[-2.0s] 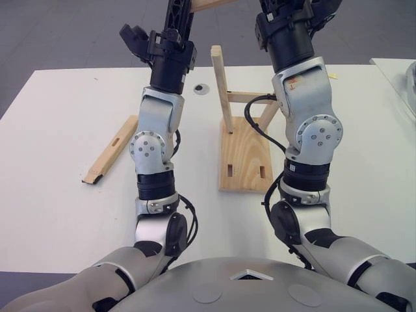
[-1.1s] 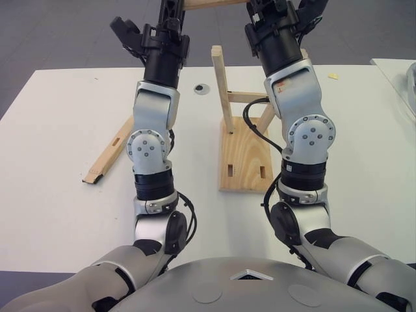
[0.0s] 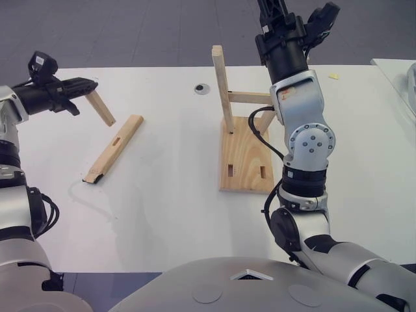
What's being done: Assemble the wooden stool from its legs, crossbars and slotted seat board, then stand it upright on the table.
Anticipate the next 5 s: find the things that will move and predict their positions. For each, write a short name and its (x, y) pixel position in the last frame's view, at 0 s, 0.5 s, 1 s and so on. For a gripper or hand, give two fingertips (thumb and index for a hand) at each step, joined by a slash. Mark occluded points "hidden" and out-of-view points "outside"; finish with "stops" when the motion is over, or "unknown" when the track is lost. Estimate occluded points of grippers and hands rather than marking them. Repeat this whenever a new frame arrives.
short wooden crossbar: (99, 106) (101, 123) (106, 126) (105, 125) (104, 128) (105, 126) (105, 123) (104, 125) (103, 126) (107, 129) (111, 133)
left gripper: (98, 84)/(95, 85) (102, 102)/(99, 103) (106, 104)/(103, 104) (102, 103)/(99, 104) (101, 106)/(98, 106) (102, 104)/(99, 104) (103, 101)/(99, 102) (100, 103)/(97, 104) (101, 104)/(98, 105) (105, 109)/(101, 109) (108, 114)/(104, 115)
right gripper: (265, 0)/(265, 0) (269, 0)/(269, 0) (267, 0)/(267, 0) (266, 0)/(265, 0) (261, 0)/(260, 0) (256, 0)/(256, 0) (256, 0)/(256, 0) (256, 0)/(256, 0) (257, 0)/(257, 0) (255, 0)/(255, 0) (254, 0)/(254, 1)

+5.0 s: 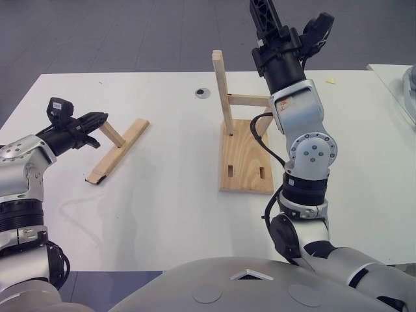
short wooden crossbar: (111, 133) (113, 131) (112, 129) (118, 132) (117, 132) (117, 122) (130, 79) (169, 14) (190, 4) (199, 24) (196, 28)
slotted wooden leg: (118, 151) (120, 151) (127, 152) (127, 153) (128, 154) (129, 144) (141, 98) (171, 23) (215, 21) (235, 45) (236, 47)
left gripper: (108, 114)/(104, 115) (116, 121)/(111, 121) (134, 154)/(121, 148) (140, 153)/(119, 143) (136, 162)/(119, 154) (131, 154)/(117, 149) (142, 112)/(126, 104) (172, 45)/(153, 31) (205, 52)/(187, 34) (217, 78)/(202, 59) (218, 81)/(203, 62)
right gripper: (254, 0)/(254, 1) (258, 0)/(258, 2) (262, 0)/(261, 2) (263, 0)/(262, 3) (261, 0)/(260, 3) (260, 0)/(259, 4) (256, 0)/(255, 3) (243, 0)/(243, 0) (254, 0)/(256, 4) (255, 0)/(262, 9) (255, 0)/(263, 7)

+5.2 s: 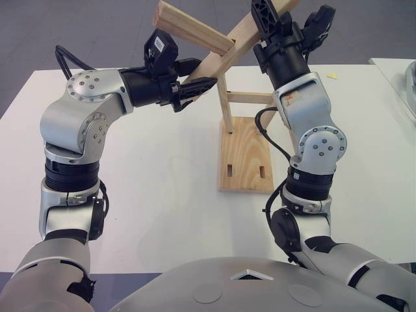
short wooden crossbar: (194, 29) (191, 29) (210, 57) (228, 86) (246, 114) (256, 122) (268, 129) (262, 140) stops
slotted wooden leg: (235, 45) (231, 44) (250, 66) (269, 89) (287, 112) (299, 116) (313, 119) (306, 128) (300, 135) stops
left gripper: (217, 79)/(202, 61) (214, 77)/(194, 53) (189, 90)/(168, 71) (164, 104)/(141, 90) (140, 117)/(115, 108) (141, 118)/(116, 109) (142, 119)/(116, 110) (143, 120)/(118, 111) (144, 118)/(120, 109) (145, 120)/(121, 109) (147, 117)/(123, 106)
right gripper: (255, 0)/(263, 5) (252, 0)/(260, 5) (266, 26)/(275, 31) (279, 53)/(289, 58) (293, 79)/(304, 85) (303, 83)/(314, 89) (316, 85)/(327, 92) (304, 96)/(316, 102) (303, 102)/(315, 108) (304, 102)/(316, 108) (306, 105)/(319, 112)
hand on the left: outside outside outside outside outside outside (296, 27)/(292, 31) (290, 28)/(286, 34) (290, 29)/(287, 35) (287, 33)/(284, 39) (280, 39)/(278, 44)
hand on the right: outside outside outside outside outside outside (387, 29)/(388, 34) (376, 43)/(376, 49) outside outside outside

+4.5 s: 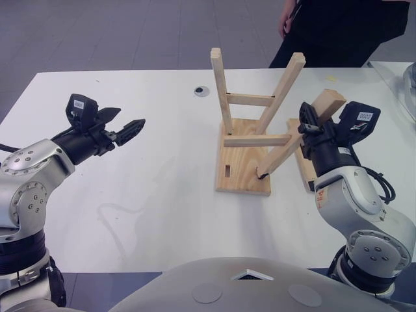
short wooden crossbar: (257, 140) (260, 142) (259, 143) (258, 145) (253, 154) (250, 153) (249, 151) (247, 148) (246, 146) (250, 142) (250, 142)
slotted wooden leg: (300, 135) (302, 136) (301, 136) (300, 137) (295, 144) (292, 143) (290, 139) (287, 135) (287, 131) (288, 123) (288, 123)
wooden seat board with two braced legs: (248, 133) (250, 133) (250, 132) (250, 130) (249, 131) (246, 131) (242, 129) (238, 128) (235, 125) (234, 122) (234, 122)
left gripper: (145, 120)/(121, 109) (147, 117)/(123, 106) (149, 117)/(125, 106) (151, 118)/(127, 107) (156, 116)/(134, 105) (157, 116)/(135, 104) (156, 114)/(133, 103) (155, 112)/(132, 101) (156, 111)/(132, 100) (158, 115)/(135, 106) (156, 112)/(132, 104)
right gripper: (304, 102)/(316, 108) (306, 105)/(319, 112) (304, 106)/(317, 112) (303, 109)/(317, 114) (294, 120)/(309, 124) (291, 118)/(306, 123) (284, 120)/(301, 123) (276, 121)/(296, 123) (271, 119)/(296, 122) (314, 23)/(335, 30) (303, 98)/(316, 101)
hand on the left: (287, 33)/(284, 39) (280, 39)/(278, 44) (277, 42)/(274, 45) (276, 42)/(274, 47) (278, 45)/(276, 49) (277, 43)/(274, 48) (279, 42)/(276, 48) (280, 41)/(278, 47) (283, 38)/(280, 45) stops
hand on the right: outside outside outside outside (368, 0)/(372, 8) (365, 1)/(370, 10) (366, 1)/(371, 10) (368, 1)/(373, 10) (375, 0)/(376, 7) (380, 0)/(382, 6) (379, 0)/(380, 5)

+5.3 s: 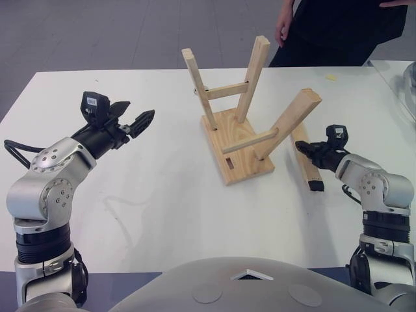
slotted wooden leg: (306, 155) (307, 157) (306, 151) (283, 3) (242, 15) (220, 23) (213, 31) (213, 32) (209, 42) (165, 25) (130, 27)
left gripper: (154, 110)/(130, 102) (156, 112)/(131, 104) (144, 108)/(121, 107) outside outside outside outside (183, 0)/(189, 0) (182, 0)/(192, 0) outside outside
right gripper: (296, 143)/(306, 143) (294, 154)/(313, 154) (298, 151)/(315, 151) (276, 0)/(299, 0) (221, 6)/(252, 4) (205, 34)/(234, 23) (203, 48)/(230, 35) (204, 48)/(231, 37) (202, 58)/(228, 47) (206, 56)/(236, 44) (245, 43)/(278, 33)
hand on the left: (284, 40)/(281, 46) (283, 41)/(280, 47) (283, 41)/(280, 47) (284, 38)/(281, 43) (285, 31)/(281, 38) outside (283, 36)/(279, 43) (284, 35)/(280, 41) (283, 35)/(278, 41) stops

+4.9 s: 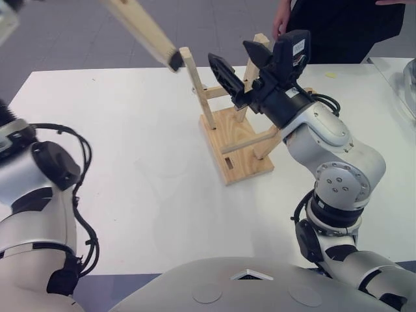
short wooden crossbar: (250, 142) (250, 142) (250, 142) (249, 142) (246, 141) (239, 141) (227, 138) stops
slotted wooden leg: (288, 123) (288, 123) (288, 123) (287, 124) (284, 124) (278, 125) (266, 126) stops
slotted wooden leg: (129, 11) (132, 92) (144, 144) (148, 139) (149, 139) (150, 140) (152, 142) (136, 109) (144, 109) (160, 120) (168, 126)
wooden seat board with two braced legs: (234, 122) (234, 122) (234, 122) (234, 122) (232, 122) (230, 120) (226, 118) stops
left gripper: outside (108, 52)/(94, 57) (119, 113)/(109, 120) (125, 107)/(115, 115) (127, 108)/(117, 116) (128, 108)/(118, 117) (130, 111)/(120, 119) (116, 72)/(102, 80) (124, 73)/(110, 81) (137, 86)/(126, 95) (146, 94)/(136, 102)
right gripper: (209, 54)/(243, 42) (392, 0)/(415, 0) (322, 118)/(354, 123) (278, 165)/(300, 162) (270, 167)/(290, 159) (265, 170)/(285, 160) (253, 174)/(272, 162) stops

